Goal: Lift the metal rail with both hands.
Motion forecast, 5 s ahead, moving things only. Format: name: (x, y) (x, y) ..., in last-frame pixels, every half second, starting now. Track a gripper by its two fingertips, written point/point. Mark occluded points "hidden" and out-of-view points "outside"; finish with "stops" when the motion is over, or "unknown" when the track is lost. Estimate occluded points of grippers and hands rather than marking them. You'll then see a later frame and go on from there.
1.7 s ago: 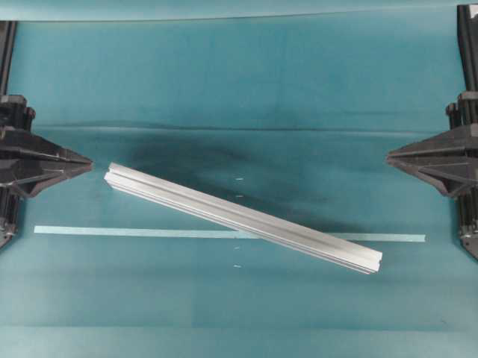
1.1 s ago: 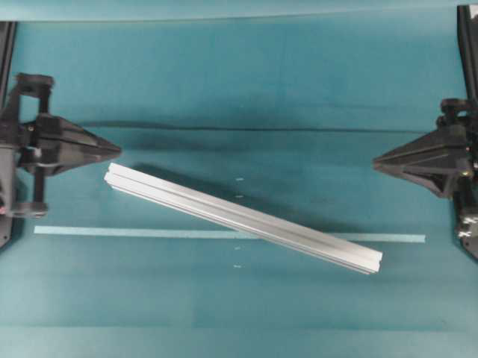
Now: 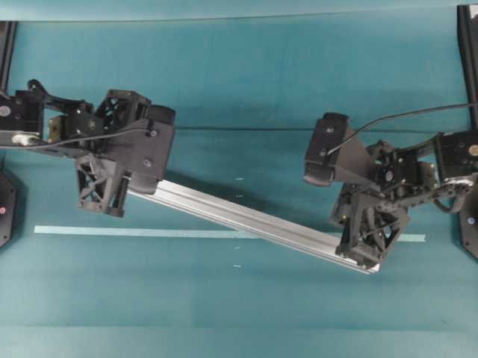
silver metal rail: (243, 219) (243, 219) (243, 219) (243, 219) (243, 219) (243, 219) (243, 219) (243, 218) (243, 219) (245, 215) (250, 201)
robot's left gripper: (168, 169)/(167, 173) (177, 151)/(162, 204) (178, 161)/(162, 210) (179, 160)/(165, 208) (180, 166)/(166, 212) (177, 172)/(163, 216) (178, 172)/(164, 216) (174, 186)/(168, 205) (173, 188)/(167, 208) (169, 187)/(162, 206) (169, 171)/(162, 192)
robot's right gripper: (329, 227)/(330, 222) (320, 261)/(335, 214) (316, 267)/(331, 220) (317, 267)/(332, 222) (316, 268)/(331, 225) (316, 268)/(331, 226) (316, 268)/(330, 227) (319, 258)/(325, 239) (318, 258)/(324, 239) (322, 252)/(328, 233) (340, 230)/(347, 210)

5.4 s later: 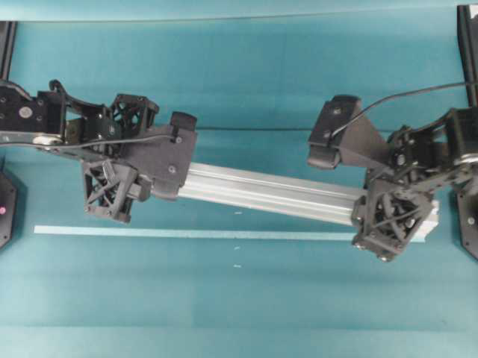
silver metal rail: (255, 190) (258, 177) (250, 165) (249, 163) (251, 139) (244, 130) (247, 151) (250, 176) (245, 197) (241, 207) (242, 213)
robot's left gripper: (171, 167)/(164, 190) (169, 157)/(161, 182) (162, 155)/(155, 182) (162, 158)/(155, 184) (158, 128)/(152, 157) (144, 112)/(139, 142) (160, 130)/(156, 156) (167, 166)/(163, 188) (165, 184)/(161, 204) (165, 192)/(162, 210) (168, 198)/(165, 216)
robot's right gripper: (351, 223)/(359, 202) (359, 208)/(365, 185) (361, 182)/(363, 158) (363, 177)/(364, 153) (376, 158)/(377, 130) (377, 152)/(377, 125) (376, 173)/(376, 148) (359, 194)/(359, 172) (341, 215)/(341, 195) (333, 229)/(332, 209) (333, 236)/(332, 217)

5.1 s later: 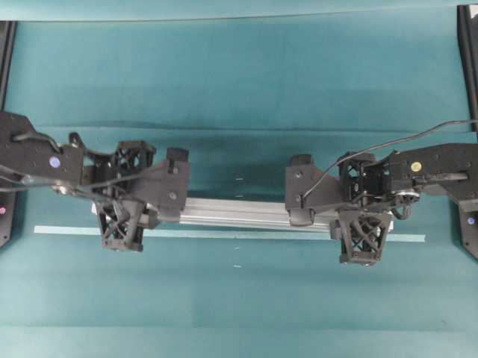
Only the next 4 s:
robot's left gripper: (169, 201)/(165, 218) (164, 206)/(161, 222) (164, 206)/(161, 223) (165, 207)/(162, 223) (164, 209)/(161, 225) (165, 211)/(162, 227) (167, 211)/(164, 227) (171, 198)/(162, 243) (171, 197)/(162, 242)
robot's right gripper: (333, 235)/(332, 216) (330, 236)/(329, 218) (326, 238)/(325, 219) (326, 236)/(325, 218) (325, 234)/(324, 216) (324, 233)/(324, 215) (325, 233)/(325, 215) (326, 248)/(325, 203) (319, 240)/(321, 194)

